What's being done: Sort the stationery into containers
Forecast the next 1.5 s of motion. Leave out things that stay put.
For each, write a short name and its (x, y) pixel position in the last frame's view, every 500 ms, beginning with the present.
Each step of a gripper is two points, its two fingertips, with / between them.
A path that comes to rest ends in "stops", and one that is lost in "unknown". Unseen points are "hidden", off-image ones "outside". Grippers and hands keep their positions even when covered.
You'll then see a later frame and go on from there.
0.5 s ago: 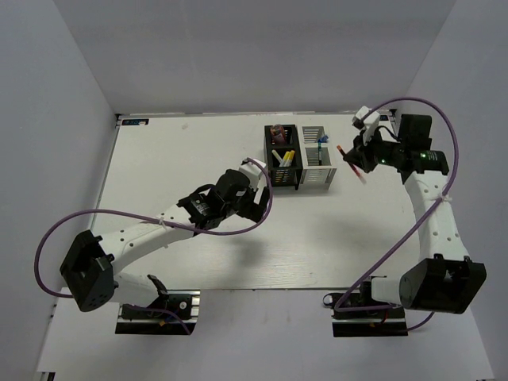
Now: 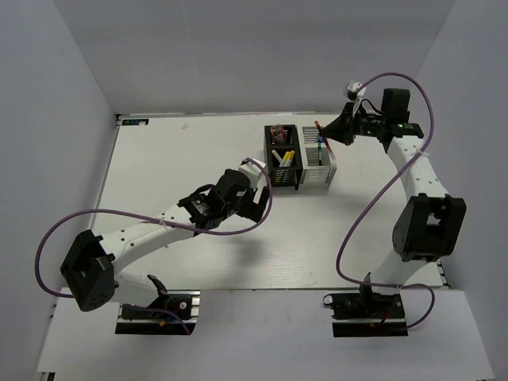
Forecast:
red pen: (325, 140) (315, 156) stops
robot's right gripper: (320, 132)/(320, 132) (307, 142)/(311, 134) (320, 153)/(337, 138) (335, 188)/(359, 176)

